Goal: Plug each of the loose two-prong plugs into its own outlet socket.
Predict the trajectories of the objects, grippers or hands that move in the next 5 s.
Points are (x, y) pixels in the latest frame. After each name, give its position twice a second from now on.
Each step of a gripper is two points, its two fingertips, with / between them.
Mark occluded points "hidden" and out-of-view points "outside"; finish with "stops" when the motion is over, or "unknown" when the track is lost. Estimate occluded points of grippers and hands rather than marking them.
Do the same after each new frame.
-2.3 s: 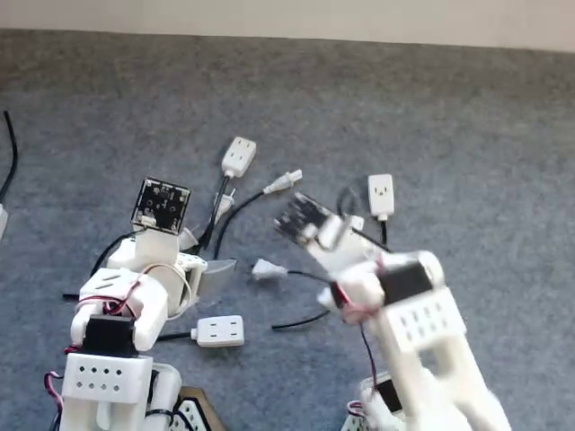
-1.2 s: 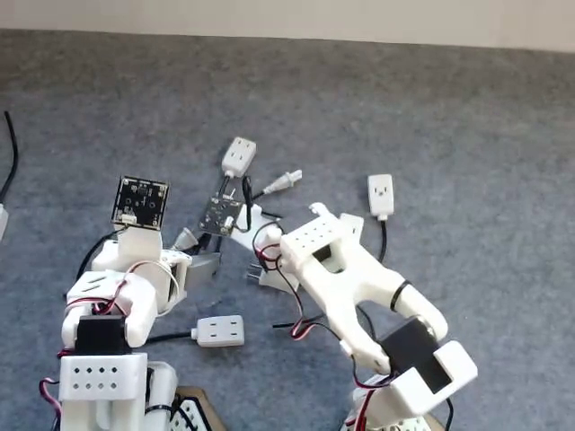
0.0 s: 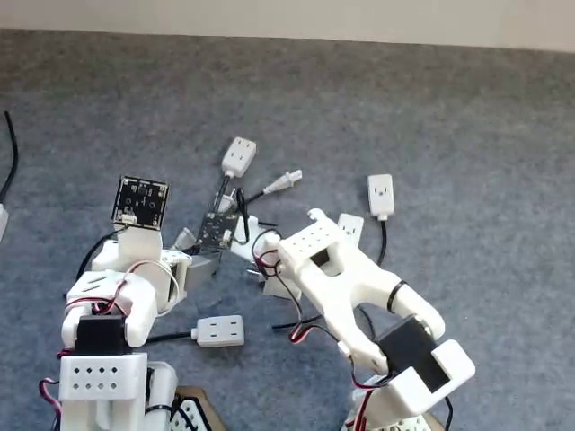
white two-prong plug with black cord: (267, 276) (264, 282) (266, 284) hidden hidden hidden (249, 271) (251, 261) (252, 262) hidden hidden
left gripper: (146, 256)/(220, 255) (146, 256)/(220, 255) (146, 256)/(220, 255) (136, 242)/(218, 246) (132, 233)/(220, 241) (146, 238)/(235, 249) (151, 244)/(244, 253) (151, 243)/(242, 249) (143, 240)/(232, 246) (93, 220)/(180, 221) (43, 199)/(128, 196)
right gripper: (272, 286)/(276, 266) (269, 290)/(272, 274) (271, 292)/(275, 276) (259, 306)/(265, 291) (249, 312)/(257, 298) (249, 292)/(260, 279) (251, 281)/(262, 269) (252, 272)/(263, 260) (250, 276)/(260, 263) (237, 296)/(244, 282) (225, 317)/(229, 301)

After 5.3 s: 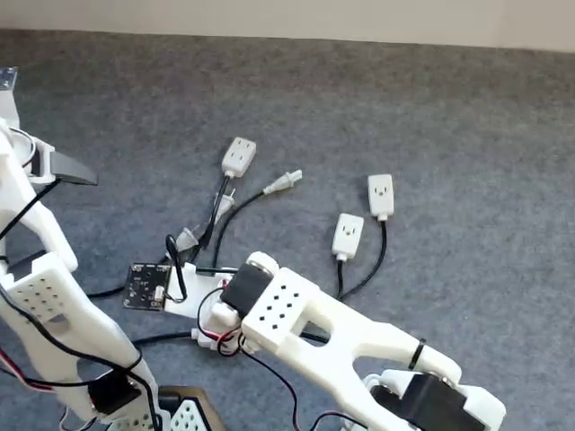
left gripper: (13, 187)/(97, 181) (14, 187)/(99, 182) (14, 187)/(99, 182) (14, 187)/(99, 182) (11, 182)/(95, 177) (4, 176)/(85, 166) (55, 217)/(120, 225) (121, 271)/(167, 301) (187, 325)/(214, 377) (196, 301)/(227, 340) (185, 289)/(197, 309)
right gripper: (217, 329)/(219, 312) (214, 327)/(216, 311) (212, 330)/(214, 314) (213, 335)/(215, 318) (214, 336)/(216, 319) (214, 337)/(217, 312) (261, 317)/(270, 295) (319, 291)/(336, 277) (377, 265)/(402, 260) (364, 275)/(388, 269) (358, 278)/(382, 271)

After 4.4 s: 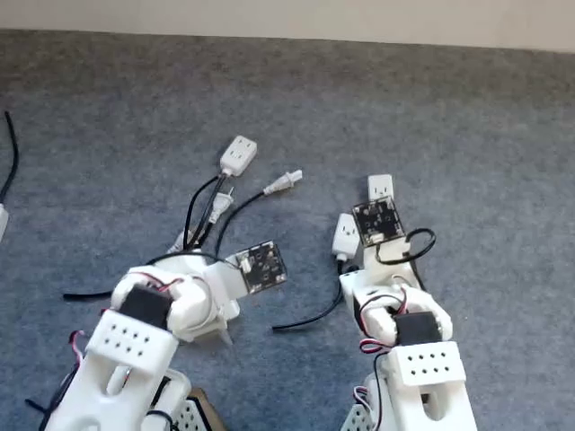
left gripper: (196, 301)/(232, 345) (196, 301)/(207, 321) (144, 241)/(160, 257) outside outside outside outside (219, 154)/(257, 192) (211, 179)/(238, 211) (194, 214)/(209, 239) (180, 274)/(183, 298)
right gripper: (366, 274)/(390, 268) (358, 277)/(382, 271) (358, 278)/(382, 272) (358, 278)/(382, 272) (358, 278)/(382, 272) (358, 278)/(382, 272) stops

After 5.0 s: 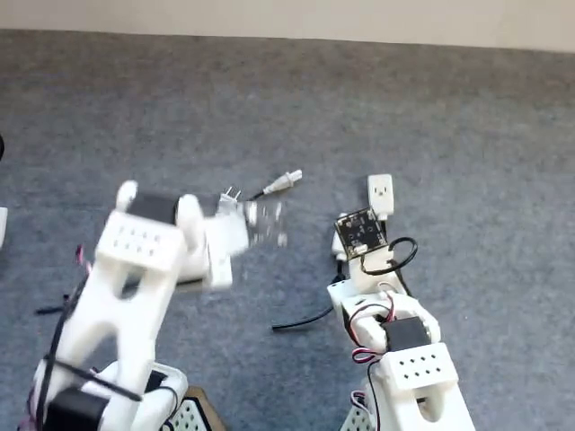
white two-prong plug with black cord: hidden hidden (183, 241) (182, 240) (179, 253) (177, 263) hidden hidden hidden hidden (289, 280)
left gripper: (180, 274)/(183, 298) (188, 296)/(192, 323) (187, 289)/(193, 315) (170, 237)/(183, 258) (170, 235)/(183, 256) (170, 243)/(182, 266) (169, 242)/(179, 261) (168, 238)/(176, 252) (217, 242)/(223, 254) (277, 256)/(284, 272) (262, 267)/(280, 285)
right gripper: (354, 279)/(377, 273) (354, 279)/(377, 273) (353, 279)/(376, 273) (351, 280)/(374, 273) (349, 280)/(372, 273) (349, 280)/(372, 273) (349, 280)/(372, 273) (349, 280)/(372, 273) (390, 285)/(412, 281) (433, 290)/(454, 290) (412, 290)/(431, 285)

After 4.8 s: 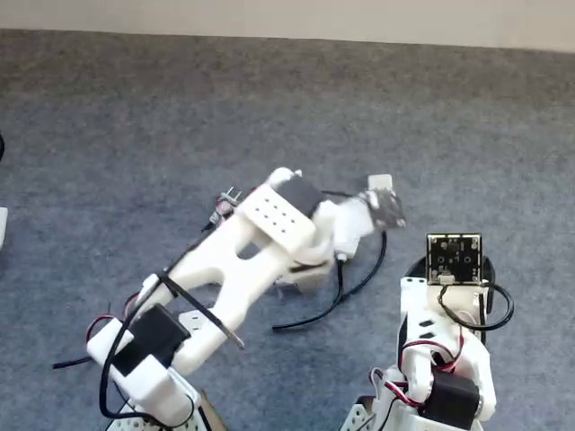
white two-prong plug with black cord: (289, 280) hidden hidden hidden hidden hidden hidden hidden hidden (272, 215) (272, 219)
left gripper: (292, 269)/(304, 291) (217, 263)/(246, 276) (142, 257)/(188, 261) (97, 253)/(153, 252) (97, 253)/(153, 252) (97, 253)/(153, 252) (97, 253)/(153, 252) (97, 253)/(153, 252) (84, 219)/(134, 225) (121, 210)/(186, 223) (151, 215)/(223, 232)
right gripper: (435, 291)/(456, 291) (378, 288)/(393, 276) (321, 285)/(329, 262) (287, 284)/(289, 254) (284, 285)/(285, 257) (282, 285)/(281, 260) (281, 285)/(279, 264) (281, 282)/(280, 268) (271, 227)/(279, 217) (274, 222)/(287, 214) (275, 230)/(288, 222)

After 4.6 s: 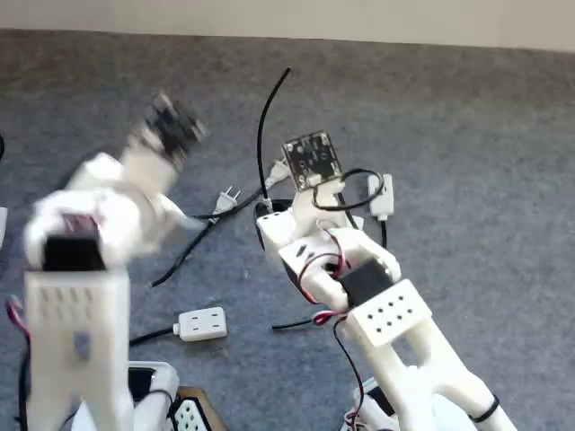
white two-prong plug with black cord: (272, 215) (273, 221) (273, 226) (272, 232) (271, 238) hidden hidden hidden (233, 280) (231, 281) (226, 289)
left gripper: (135, 211)/(205, 225) (157, 216)/(230, 234) (179, 222)/(254, 242) (186, 224)/(264, 247) (164, 220)/(243, 233) (73, 198)/(156, 190) (13, 204)/(59, 191) (0, 214)/(21, 200) (0, 215)/(17, 202) stops
right gripper: (276, 225)/(288, 218) (275, 231)/(288, 224) (274, 237)/(288, 230) (274, 243)/(288, 233) (276, 251)/(293, 237) (262, 267)/(278, 251) (231, 284)/(244, 268) (219, 290)/(230, 274) (216, 290)/(227, 273) (213, 290)/(224, 274) (208, 299)/(219, 283)

